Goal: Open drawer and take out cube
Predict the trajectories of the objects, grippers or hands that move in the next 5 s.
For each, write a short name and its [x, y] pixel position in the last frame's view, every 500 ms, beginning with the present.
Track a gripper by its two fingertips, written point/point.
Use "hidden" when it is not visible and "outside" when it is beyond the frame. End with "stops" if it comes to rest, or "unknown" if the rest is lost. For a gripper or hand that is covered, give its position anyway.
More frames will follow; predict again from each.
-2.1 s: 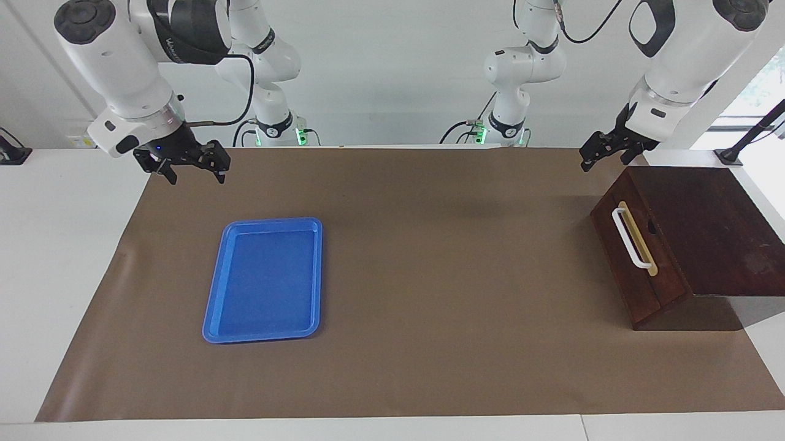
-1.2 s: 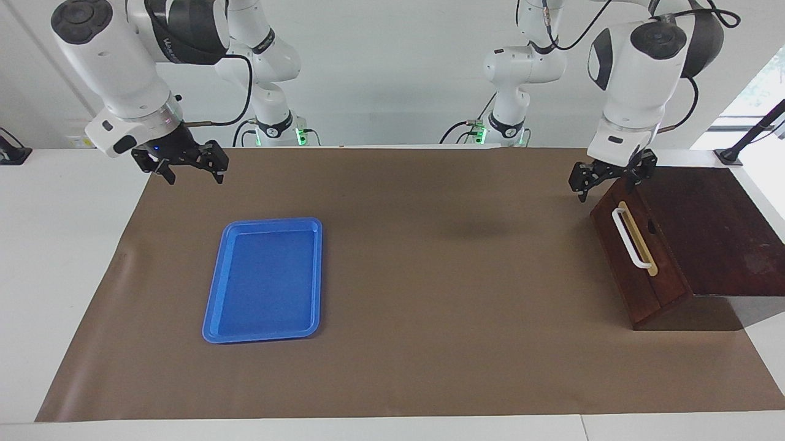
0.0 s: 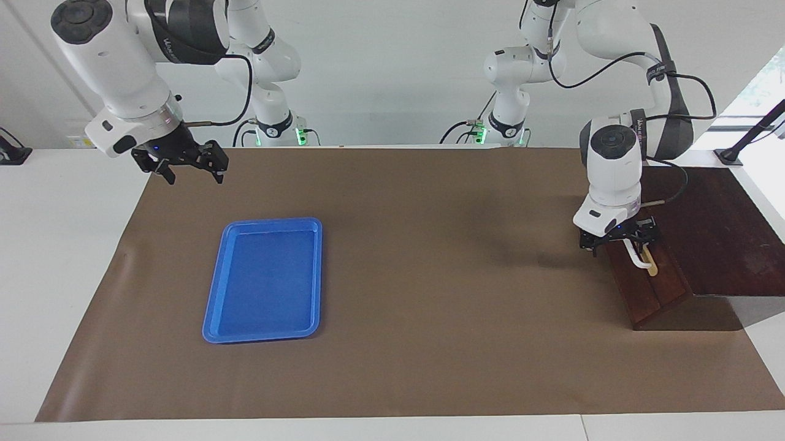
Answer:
wooden drawer with white handle: [687, 244] [678, 244] [653, 244] [628, 244] [614, 244] stops
yellow cube: hidden hidden [646, 229] [625, 229] [610, 228] stops
robot's left gripper: [598, 254]/[640, 250] [594, 257]/[635, 253] [555, 261]/[593, 255] [529, 261]/[566, 253] [517, 259]/[552, 252] [523, 258]/[559, 249] [530, 254]/[566, 244] [588, 234]/[618, 214] [642, 245]/[637, 214] [634, 243]/[620, 214] [631, 246]/[613, 218]

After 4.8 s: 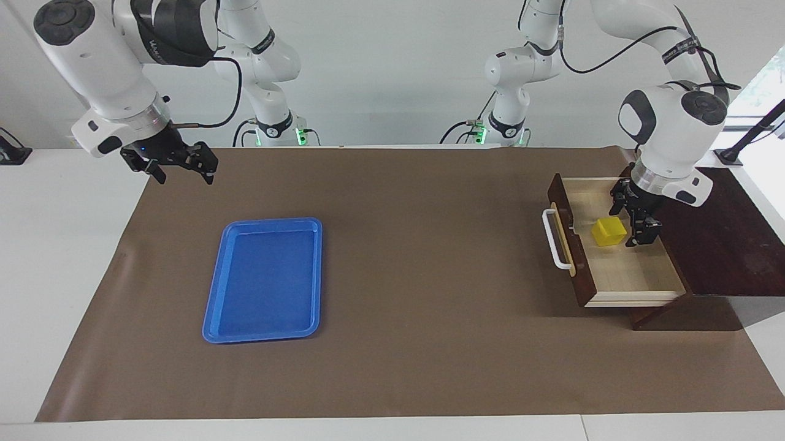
yellow cube: [608, 230] [610, 232] [601, 229] [503, 216] [432, 201] [424, 202] stops
robot's left gripper: [632, 245]/[616, 216] [626, 245]/[611, 223] [616, 237]/[604, 219] [518, 227]/[507, 208] [440, 208]/[434, 191] [436, 212]/[429, 195] stops
robot's right gripper: [165, 180]/[209, 180] [165, 180]/[209, 180] [165, 180]/[209, 180] [162, 180]/[206, 180] [155, 179]/[198, 184] [195, 186]/[215, 209] [290, 204]/[294, 235] [356, 196]/[361, 227] [371, 198]/[380, 228] [383, 208]/[395, 239] [401, 198]/[414, 226]

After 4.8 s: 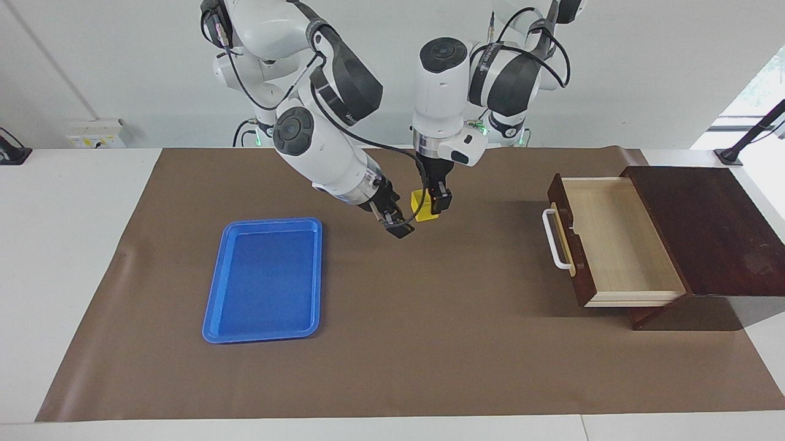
wooden drawer with white handle: [618, 244] [618, 244] [618, 244] [618, 244] [618, 244] [618, 244] [618, 244] [622, 243] [645, 243] [678, 243] [686, 243]
yellow cube: [426, 205] [426, 205] [426, 205] [427, 207] [426, 208] [390, 229] [302, 262] [271, 266] [266, 266] [273, 262] [275, 260]
robot's left gripper: [436, 213]/[429, 196] [436, 213]/[429, 196] [436, 213]/[429, 196] [438, 215]/[430, 198] [437, 216]/[428, 197] [473, 233]/[458, 203] [538, 252]/[527, 220] [575, 257]/[566, 225] [599, 254]/[590, 222] [643, 253]/[632, 223] [645, 250]/[636, 220]
robot's right gripper: [397, 200]/[410, 229] [404, 196]/[418, 224] [414, 191]/[427, 216] [417, 194]/[426, 212] [415, 196]/[424, 214] [380, 218]/[385, 238] [284, 252]/[283, 274] [263, 256]/[260, 276] [261, 255]/[259, 275] [269, 251]/[270, 269] [269, 249]/[271, 267]

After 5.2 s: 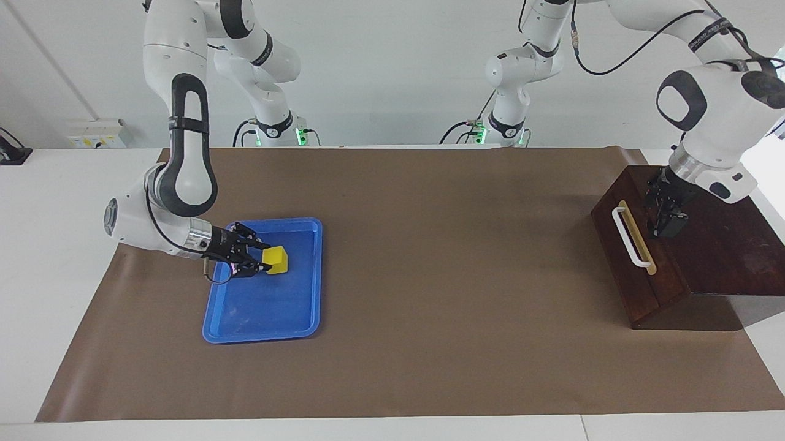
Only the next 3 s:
robot's left gripper: [653, 237]/[647, 206] [610, 193]/[633, 172] [578, 174]/[616, 168] [572, 172]/[611, 169] [574, 167]/[614, 165] [575, 165]/[615, 165] [584, 166]/[624, 164]
robot's right gripper: [269, 249]/[270, 267] [255, 237]/[257, 263] [230, 204]/[237, 237] [188, 155]/[218, 175] [184, 153]/[225, 160] [178, 163]/[223, 164] [179, 165]/[222, 166]

